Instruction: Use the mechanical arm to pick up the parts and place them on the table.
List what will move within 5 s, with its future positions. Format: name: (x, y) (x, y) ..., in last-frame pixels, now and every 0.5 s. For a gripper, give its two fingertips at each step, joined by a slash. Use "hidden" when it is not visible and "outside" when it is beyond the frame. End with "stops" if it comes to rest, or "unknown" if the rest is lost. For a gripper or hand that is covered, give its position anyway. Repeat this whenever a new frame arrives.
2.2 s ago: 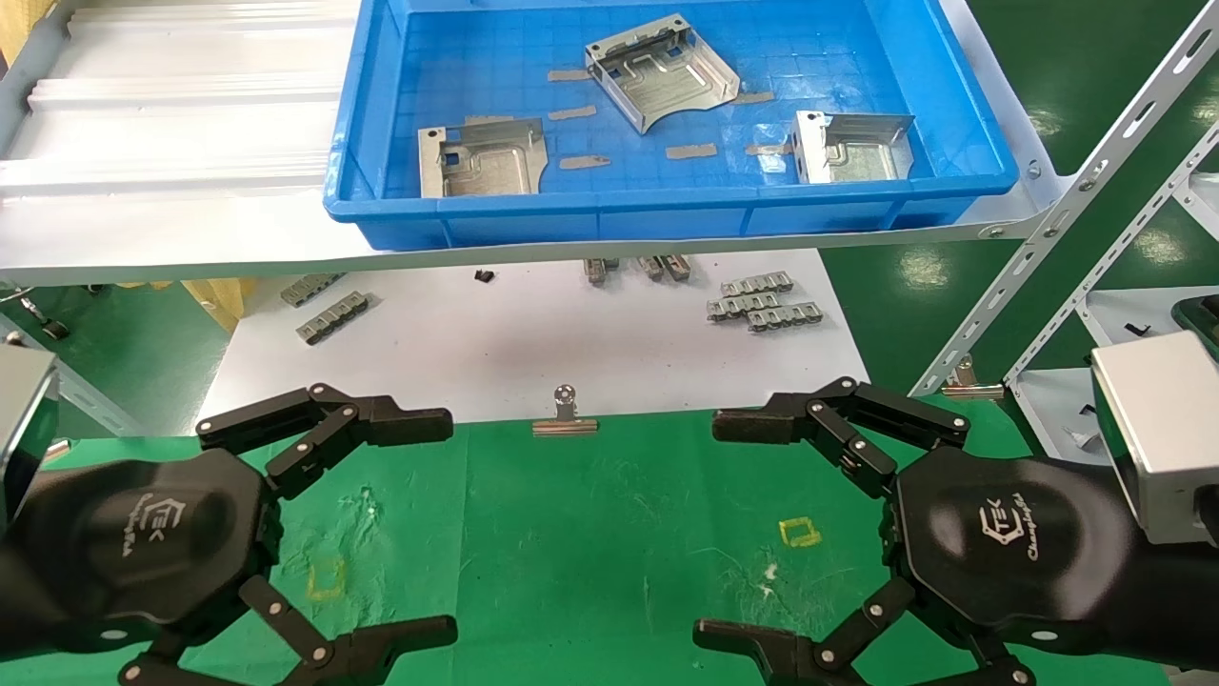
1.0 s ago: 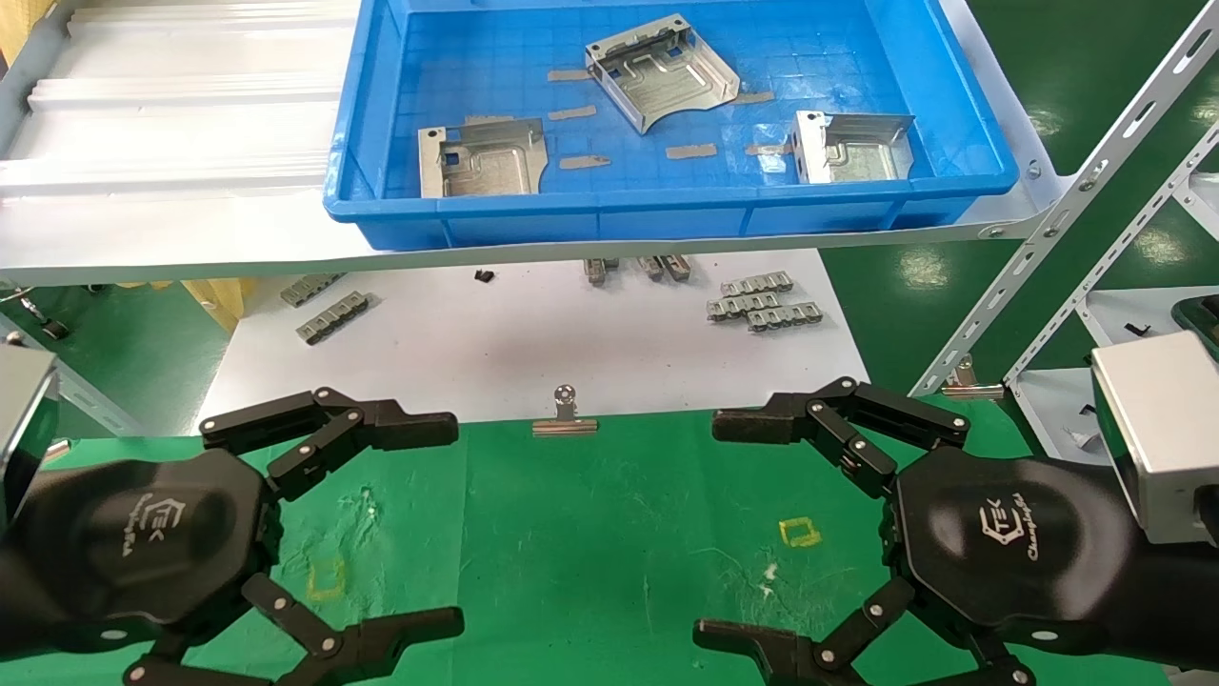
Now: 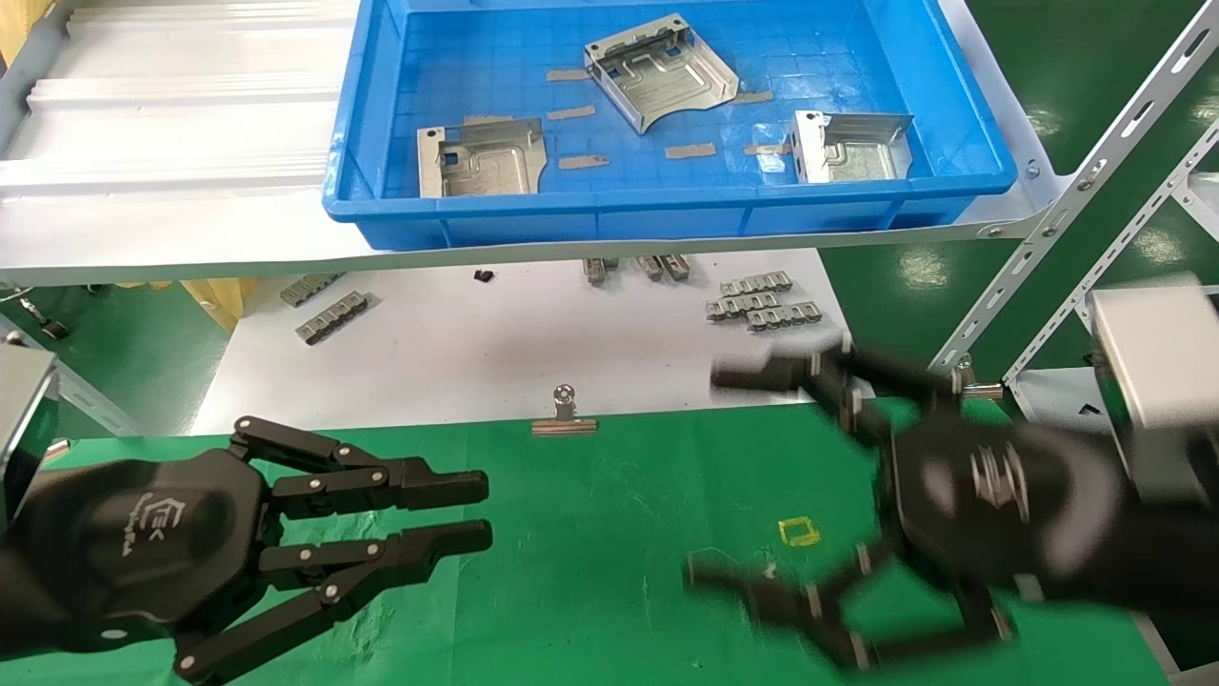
silver metal bracket: (661, 72) (661, 72) (661, 72) (661, 72) (661, 72) (661, 72) (654, 77) (647, 81) (640, 86) (722, 450) (810, 596)
left gripper: (486, 486)/(490, 534) (486, 500)/(488, 517) (486, 501)/(488, 518) (486, 501)/(488, 518) (486, 500)/(488, 520) (484, 476)/(490, 545) (472, 459)/(478, 573) (461, 442)/(467, 601) (450, 425)/(455, 629) stops
right gripper: (712, 375)/(688, 570) (664, 95)/(603, 172) (564, 82)/(573, 95) (577, 98)/(583, 110) (569, 93)/(577, 106) (592, 88)/(600, 101) (589, 103)/(595, 116) (585, 118)/(590, 131) (581, 133)/(585, 147) (709, 518)/(710, 532) (802, 656)/(804, 667)

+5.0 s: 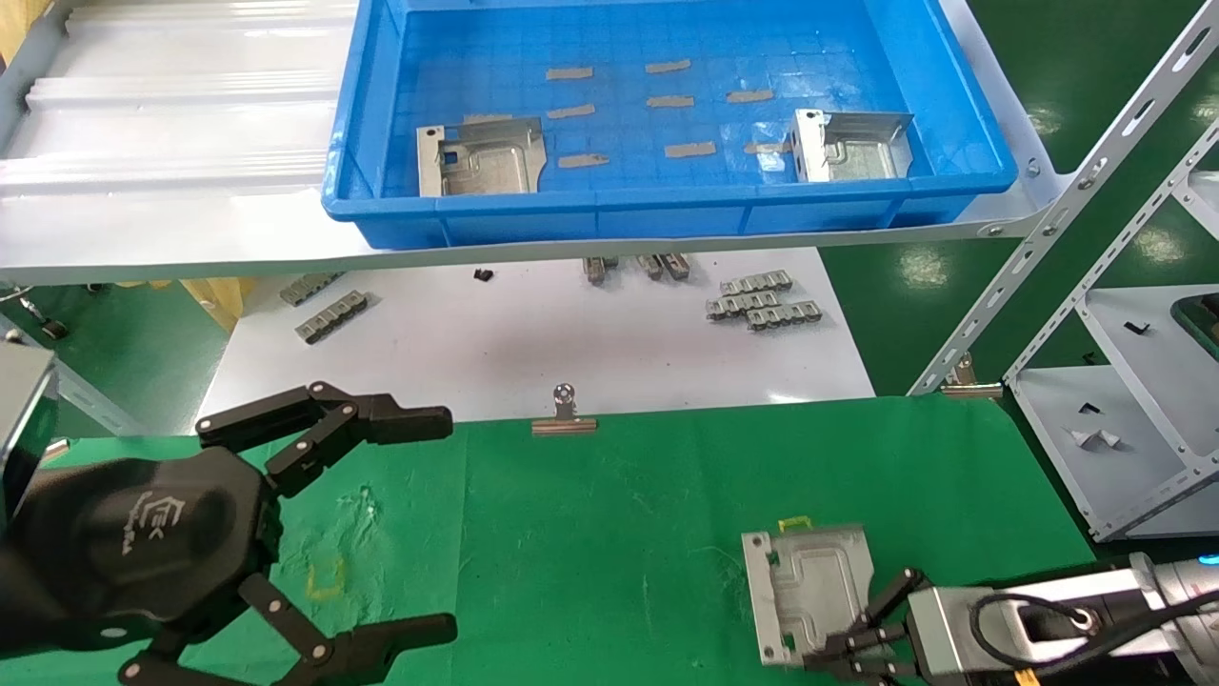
silver metal bracket: (810, 596) (814, 564) (818, 531) (811, 526) stops
right gripper: (802, 656)/(804, 667) (802, 618)/(803, 629) (802, 581)/(802, 591) (789, 570)/(789, 580) (746, 500)/(742, 561) (699, 419)/(689, 539) (696, 400)/(683, 546) (691, 396)/(675, 550) (691, 403)/(674, 570) (699, 409)/(680, 593) (708, 418)/(687, 616)

